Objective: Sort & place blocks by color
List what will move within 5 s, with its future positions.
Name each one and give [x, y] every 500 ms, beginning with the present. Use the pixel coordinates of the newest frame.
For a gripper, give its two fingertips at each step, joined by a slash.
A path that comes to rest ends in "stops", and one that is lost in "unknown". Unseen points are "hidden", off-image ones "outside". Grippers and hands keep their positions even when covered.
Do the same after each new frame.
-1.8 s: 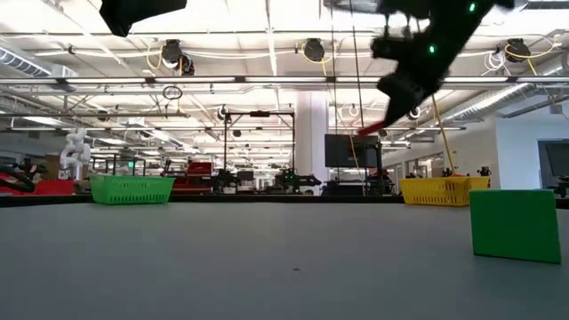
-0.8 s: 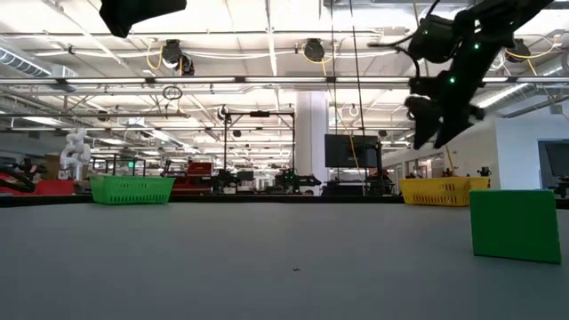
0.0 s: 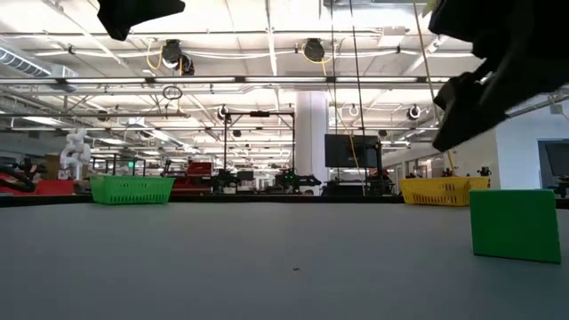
green cube: [515, 226] [515, 226] [477, 198] [367, 136] [238, 65] [236, 56] [238, 58] [236, 55] [210, 56] [164, 116] [146, 150]
robot's left gripper: [184, 4]/outside [183, 6]/outside [183, 6]/outside [184, 5]/outside [191, 34]/[181, 1] [225, 36]/[218, 61] [245, 47]/[245, 76] [245, 54]/[244, 65] [212, 47]/[218, 55] [164, 116]/[173, 119] [143, 148]/[152, 151]
robot's right gripper: [460, 102]/[430, 138] [544, 144]/[449, 179] [495, 199]/[437, 208] [339, 101]/[327, 116] [234, 43]/[234, 62] [235, 45]/[234, 68] [239, 47]/[237, 71] [239, 46]/[237, 71] [260, 95]/[262, 134] [285, 98]/[281, 142] [294, 65]/[284, 113]

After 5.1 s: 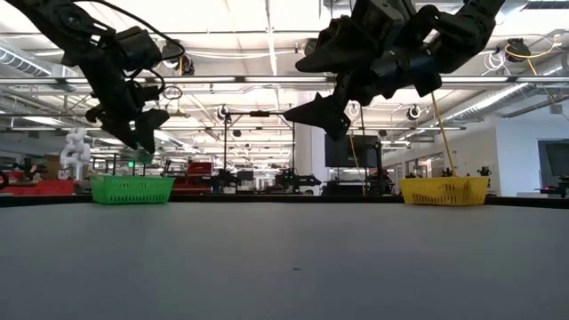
robot's left gripper: [139, 149]/[153, 152] [143, 151]/[162, 153] [218, 59]/[216, 39] [182, 12]/[182, 11] [143, 54]/[143, 54] [130, 72]/[130, 72] stops
robot's right gripper: [294, 66]/[285, 113] [297, 80]/[289, 124] [337, 51]/[330, 80] [399, 74]/[398, 75] [426, 94]/[426, 94] [436, 86]/[436, 86] [444, 88]/[444, 88] [446, 95]/[446, 95] stops

